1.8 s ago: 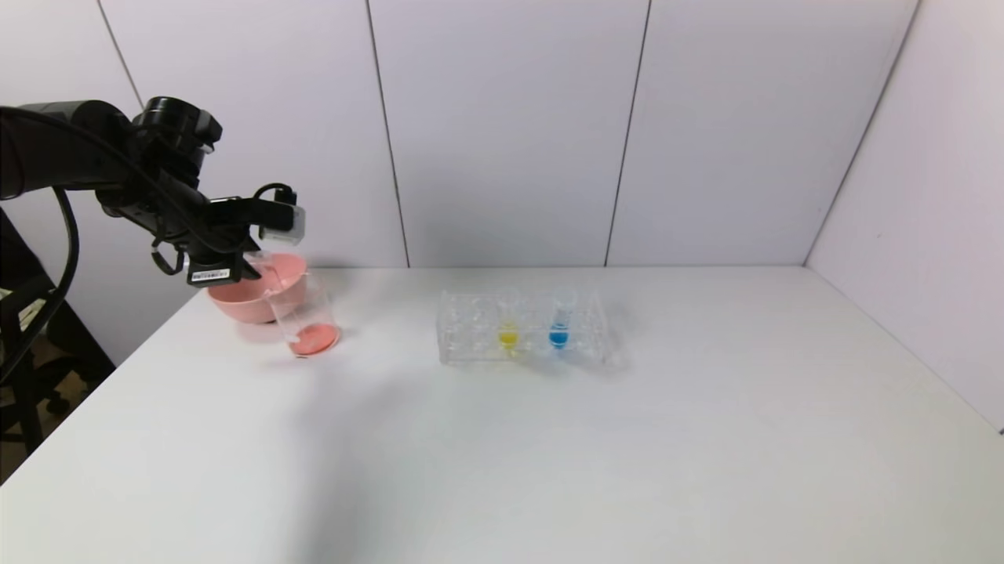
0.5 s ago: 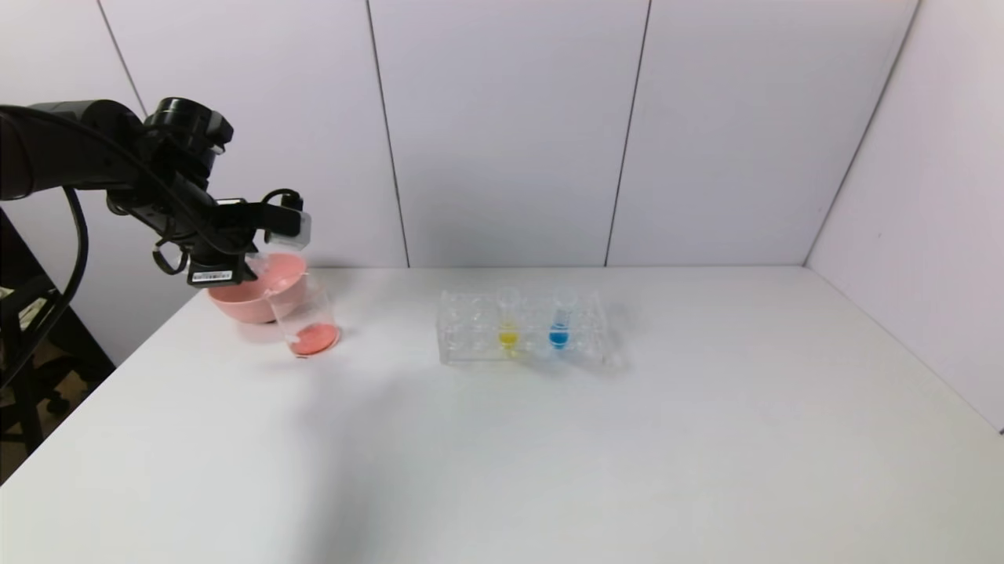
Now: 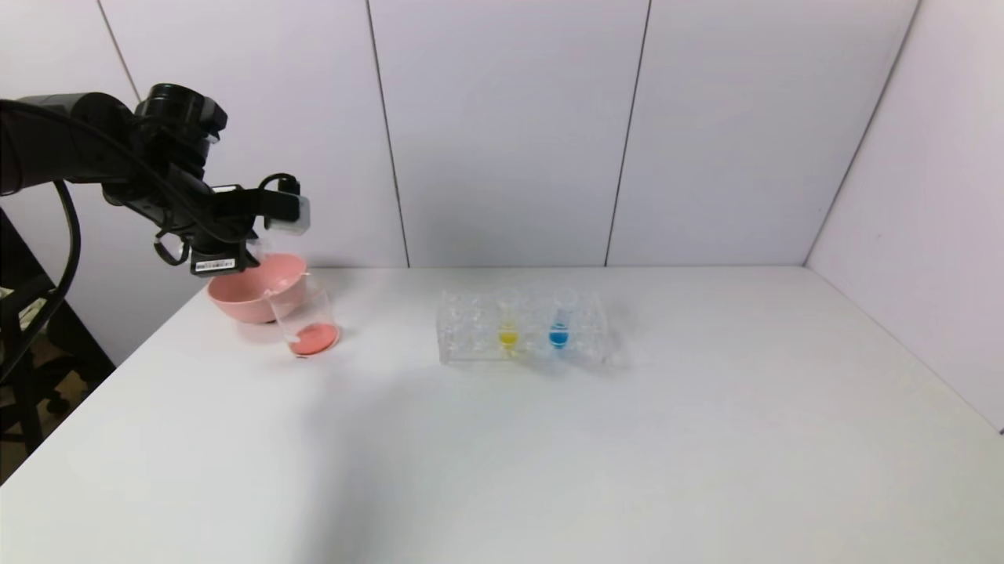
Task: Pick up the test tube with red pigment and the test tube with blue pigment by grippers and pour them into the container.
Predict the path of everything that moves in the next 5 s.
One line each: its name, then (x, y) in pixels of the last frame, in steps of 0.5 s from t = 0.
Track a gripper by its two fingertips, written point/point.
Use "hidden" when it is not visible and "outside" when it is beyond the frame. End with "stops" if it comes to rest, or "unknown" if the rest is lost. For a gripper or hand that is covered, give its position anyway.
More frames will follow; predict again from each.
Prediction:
test tube with red pigment: (235, 243) (229, 190) (224, 135) (240, 177) (245, 224) (254, 257) (257, 264) (269, 273) (279, 280) stops
robot's left gripper: (253, 244)/(253, 260) (247, 168)/(258, 181) (229, 111)/(248, 114) (243, 156)/(259, 157) (238, 206)/(254, 205) (251, 241)/(265, 239) (250, 246)/(264, 244) (233, 246)/(274, 241) (215, 228)/(276, 222) (207, 198)/(274, 193) (209, 179)/(283, 178)

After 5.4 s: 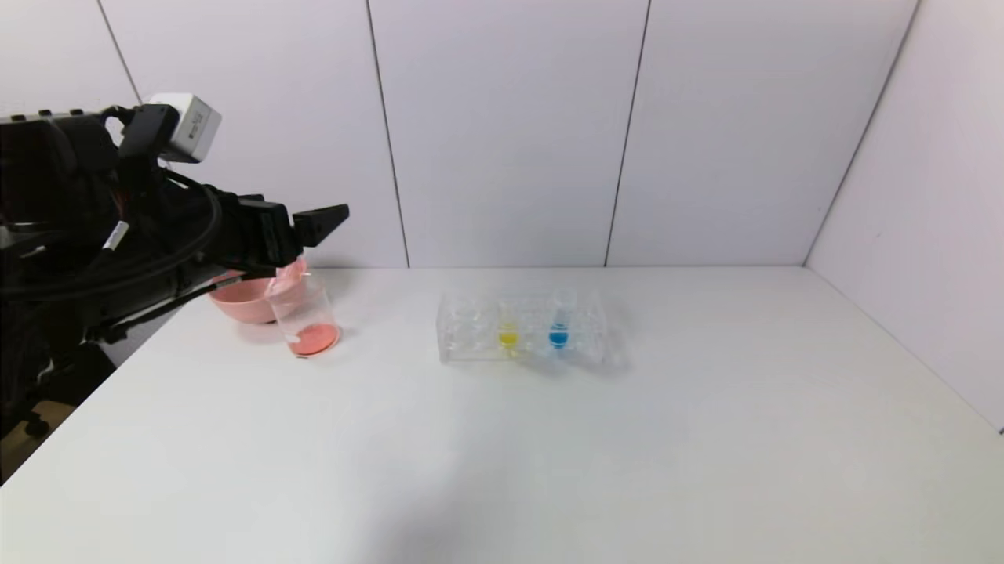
robot's left gripper: (258, 201)/(335, 207) (353, 245)/(430, 272) (424, 271)/(499, 309) (486, 313)/(564, 354) (525, 313)/(601, 346) (533, 324)/(604, 348) (537, 311)/(606, 329) (536, 299)/(604, 313) stops

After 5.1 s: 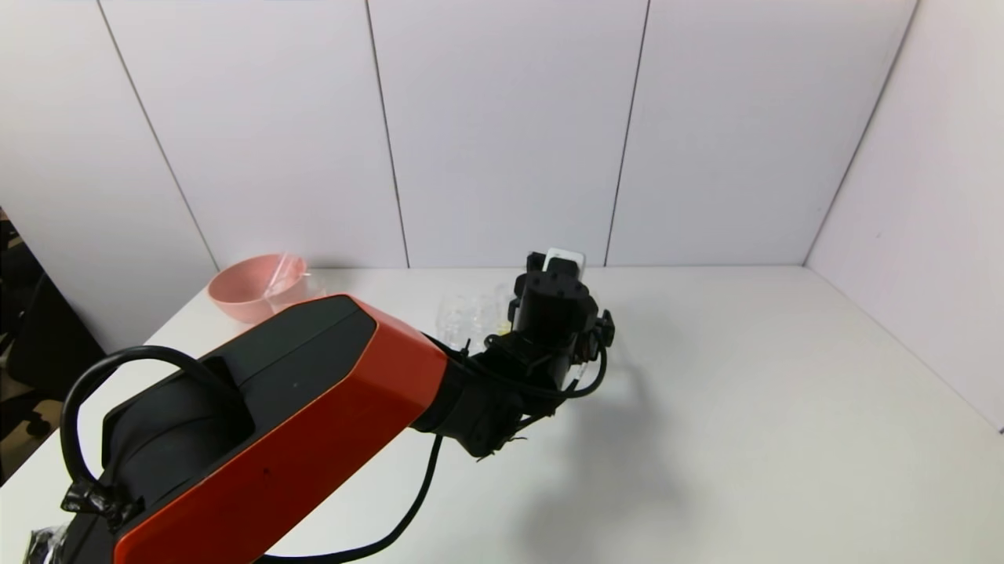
robot's left gripper: (536, 297)/(602, 312) (538, 297)/(603, 312) (539, 298)/(604, 314) (539, 298)/(603, 315) (539, 298)/(603, 314) (544, 300)/(597, 314) (561, 305)/(577, 309) (561, 303)/(577, 307) (564, 285)/(579, 289) (569, 251)/(585, 255) (562, 214)/(580, 218)

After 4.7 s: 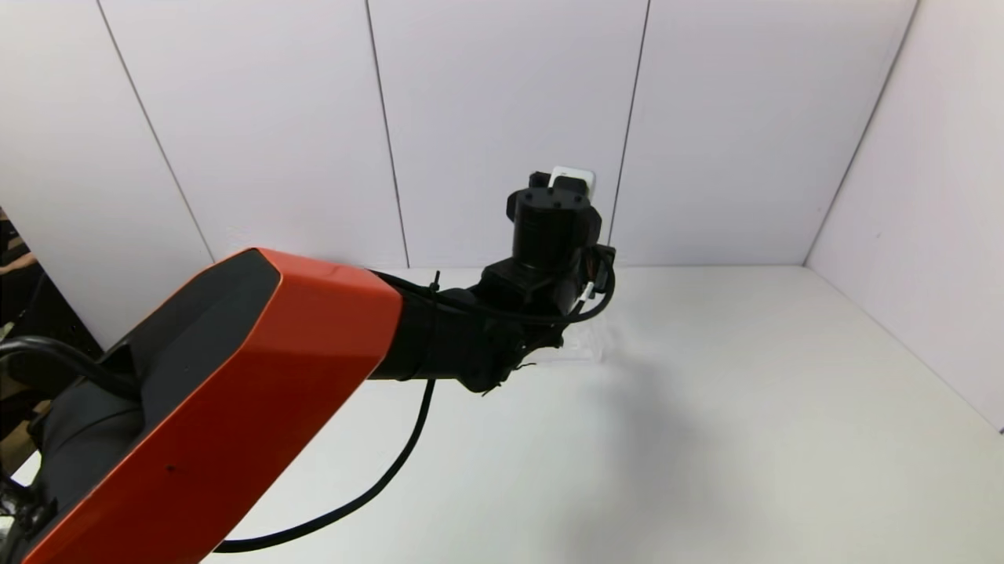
test tube with blue pigment: hidden hidden hidden (405, 178) (312, 177) (258, 201) (213, 222) (219, 229) (234, 240) (231, 234) (216, 233)
robot's left gripper: (568, 237)/(585, 240) (554, 190)/(573, 194) (490, 149)/(510, 152) (404, 153)/(424, 156) (311, 156)/(331, 157) (233, 175)/(254, 175) (197, 208)/(216, 207) (204, 214)/(223, 213) (224, 225)/(241, 224) (221, 220)/(238, 219) (212, 220)/(229, 222)

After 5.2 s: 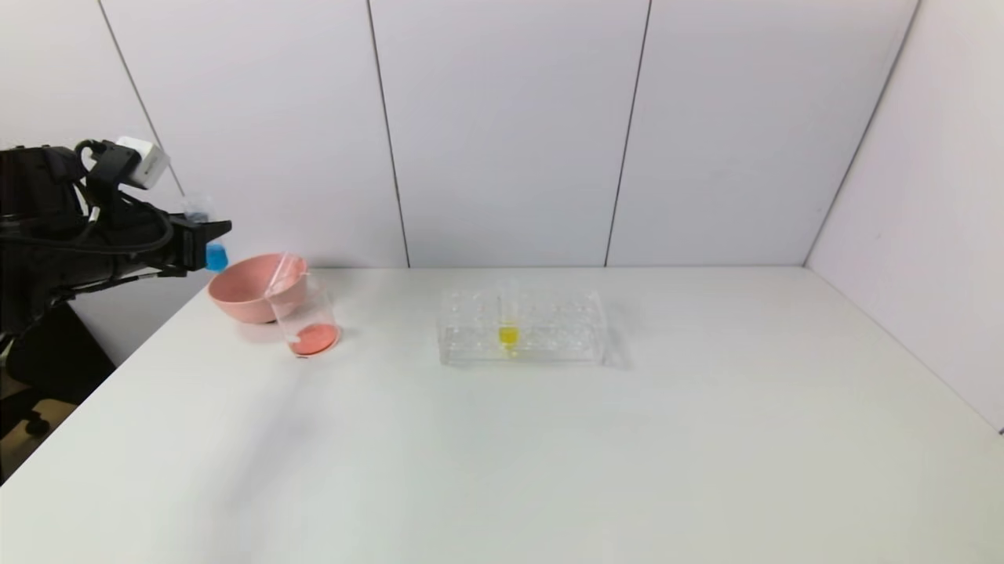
test tube with blue pigment: (209, 233) (216, 232) (224, 230) (224, 233) (224, 248) (213, 245) (207, 246) (206, 256) (218, 262) stops
robot's left gripper: (208, 220)/(224, 224) (218, 208)/(231, 216) (234, 216)/(243, 226) (236, 220)/(244, 231) (238, 232)/(245, 243) (226, 224)/(230, 238) (222, 235)/(226, 249) (223, 245)/(226, 259) (235, 253)/(237, 267) stops

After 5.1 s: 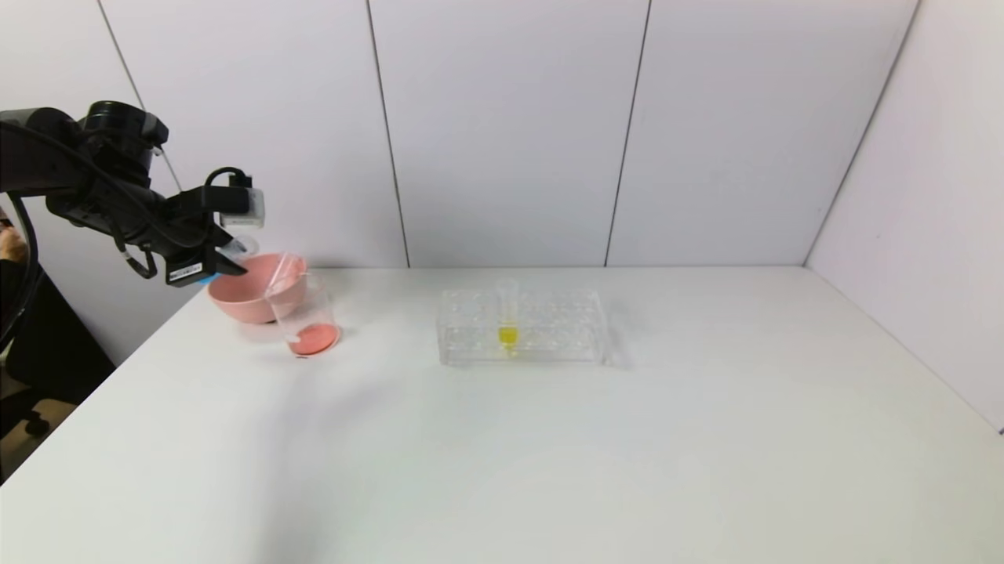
test tube with blue pigment: (224, 263) (225, 262) (226, 261) (229, 256) (231, 250) (232, 245) (233, 243) (234, 243) (232, 244) stops

